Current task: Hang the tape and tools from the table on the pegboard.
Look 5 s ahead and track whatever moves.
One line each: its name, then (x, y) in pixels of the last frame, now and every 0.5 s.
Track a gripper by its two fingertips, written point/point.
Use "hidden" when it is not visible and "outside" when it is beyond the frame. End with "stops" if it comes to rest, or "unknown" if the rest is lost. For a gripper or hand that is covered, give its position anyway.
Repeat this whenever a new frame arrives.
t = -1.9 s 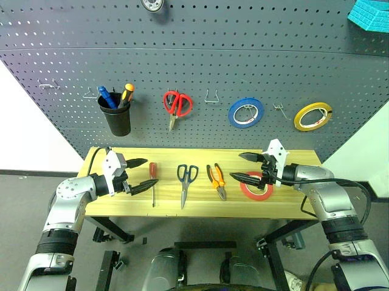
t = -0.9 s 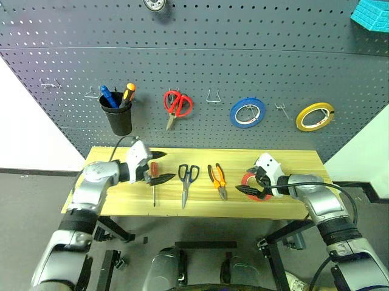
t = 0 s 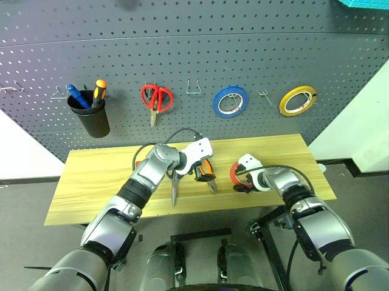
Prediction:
red tape roll: (246, 176) (244, 176) (255, 148) (266, 120) (272, 95) (268, 99) (264, 103) (264, 104) (267, 100) (270, 97) (270, 96)
left gripper: (205, 159)/(216, 177) (191, 164)/(202, 182) (190, 138)/(202, 158) (189, 111)/(202, 134) (187, 87)/(201, 112) (174, 111)/(187, 134) (161, 135)/(172, 156) (151, 147)/(162, 167) (146, 153)/(157, 172) (141, 158)/(152, 178) (142, 159)/(153, 179)
right gripper: (238, 172)/(233, 187) (233, 178)/(233, 185) (243, 153)/(242, 159) (253, 129)/(251, 133) (258, 107)/(255, 110) (241, 121)/(234, 130) (224, 135)/(213, 151) (210, 143)/(200, 162) (205, 149)/(200, 164) (201, 154)/(199, 167) (207, 142)/(202, 160)

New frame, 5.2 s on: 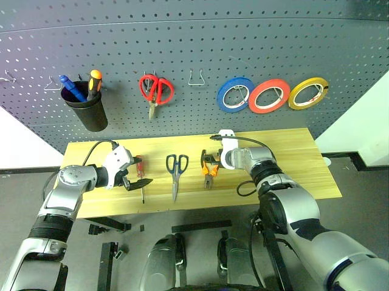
red tape roll: (269, 96) (269, 96) (269, 96) (269, 96) (269, 97) (265, 100) (265, 101) (260, 103) (259, 106) (258, 106) (262, 102)
orange and black pliers: (209, 170) (207, 170) (205, 169) (202, 167) (200, 130) (206, 53) (195, 40) (187, 53) (189, 62) (190, 62) (191, 54)
left gripper: (142, 159)/(153, 179) (145, 157)/(155, 177) (145, 157)/(155, 177) (146, 157)/(155, 177) (141, 136)/(153, 156) (126, 97)/(142, 116) (131, 96)/(148, 115) (133, 100)/(150, 119) (133, 100)/(151, 119) (136, 102)/(154, 120) (142, 106)/(160, 122)
right gripper: (210, 138)/(203, 158) (205, 145)/(199, 165) (200, 154)/(197, 168) (198, 163)/(198, 171) (198, 135)/(197, 139) (203, 65)/(198, 68) (191, 49)/(185, 51) (185, 63)/(179, 65) (186, 71)/(181, 73) (186, 71)/(180, 73) (186, 61)/(180, 63)

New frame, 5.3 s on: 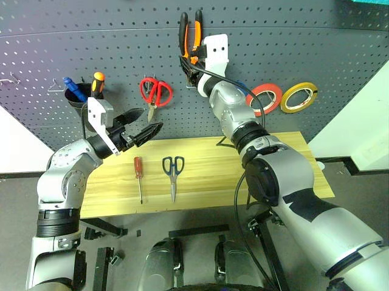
red tape roll: (264, 100) (266, 97) (266, 94) (265, 94) (266, 95) (270, 93) (274, 92) (276, 93) (275, 92) (277, 92) (278, 94)
orange and black pliers: (191, 49) (195, 57) (202, 71) (210, 73) (211, 76) (214, 75) (217, 72) (219, 73) (218, 72) (220, 72) (221, 74)
blue-handled scissors: (173, 175) (174, 173) (174, 173) (172, 174) (173, 174) (174, 172) (176, 170) (177, 170) (171, 166) (170, 143) (171, 113)
left gripper: (146, 109)/(163, 123) (145, 111)/(163, 125) (146, 115)/(164, 129) (150, 127)/(168, 141) (160, 152)/(175, 162) (164, 173)/(178, 178) (171, 181)/(185, 185) (174, 181)/(177, 182) (165, 177)/(168, 178) (160, 158)/(164, 161) (159, 134)/(164, 139)
right gripper: (185, 55)/(180, 57) (191, 61)/(183, 64) (208, 65)/(192, 73) (237, 81)/(215, 94) (225, 128)/(213, 145) (223, 141)/(215, 159) (224, 145)/(221, 165) (222, 147)/(220, 169) (225, 148)/(223, 169) (229, 127)/(222, 150) (230, 105)/(219, 129)

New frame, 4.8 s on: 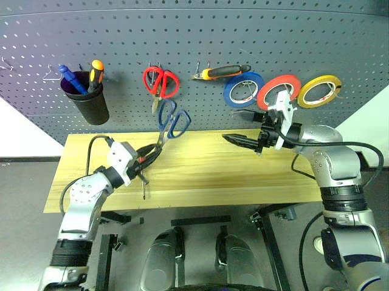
red tape roll: (278, 93) (276, 96) (273, 98) (272, 100) (271, 100) (272, 100) (276, 100) (280, 96) (281, 93) (281, 93) (278, 96)
orange and black pliers: (222, 73) (221, 76) (220, 78) (219, 80) (219, 80) (219, 81) (222, 80) (226, 76) (225, 73) (226, 73) (224, 76)
blue-handled scissors: (170, 126) (168, 110) (164, 104) (162, 101) (163, 102) (165, 101) (167, 99) stops
red-handled screwdriver: (142, 171) (143, 172) (144, 173) (145, 174) (144, 174) (145, 174) (146, 172) (146, 170) (143, 169) (134, 154) (113, 107)
left gripper: (157, 144)/(162, 148) (157, 131)/(162, 135) (154, 125)/(159, 129) (154, 121)/(158, 124) (150, 120)/(159, 125) (131, 139)/(148, 145) (118, 166)/(137, 168) (131, 165)/(146, 167) (138, 162)/(144, 162) (131, 148)/(138, 148) (106, 95)/(115, 95)
right gripper: (232, 112)/(222, 135) (230, 102)/(220, 126) (231, 98)/(220, 122) (232, 96)/(221, 120) (233, 100)/(222, 124) (220, 116)/(210, 138) (197, 136)/(189, 155) (192, 140)/(187, 160) (200, 137)/(194, 156) (205, 118)/(198, 140) (212, 93)/(205, 115)

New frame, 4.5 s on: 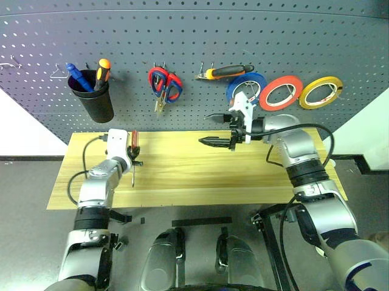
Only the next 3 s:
red tape roll: (281, 93) (278, 96) (275, 100) (273, 104) stops
orange and black pliers: (226, 73) (224, 76) (222, 80) (221, 84) (221, 85) stops
blue-handled scissors: (165, 93) (166, 96) (166, 99) (167, 101) (167, 102) stops
red-handled screwdriver: (134, 154) (113, 107) (92, 59) (72, 28) (79, 54) (85, 79) (91, 96)
left gripper: (131, 148)/(138, 148) (106, 95)/(115, 95) (80, 42)/(92, 42) (56, 1)/(69, 1) (77, 36)/(94, 43) (98, 72)/(119, 85) (123, 117)/(145, 135)
right gripper: (205, 118)/(198, 140) (212, 93)/(205, 115) (220, 68)/(212, 90) (227, 51)/(217, 72) (233, 64)/(222, 85) (238, 76)/(227, 98) (241, 104)/(230, 126)

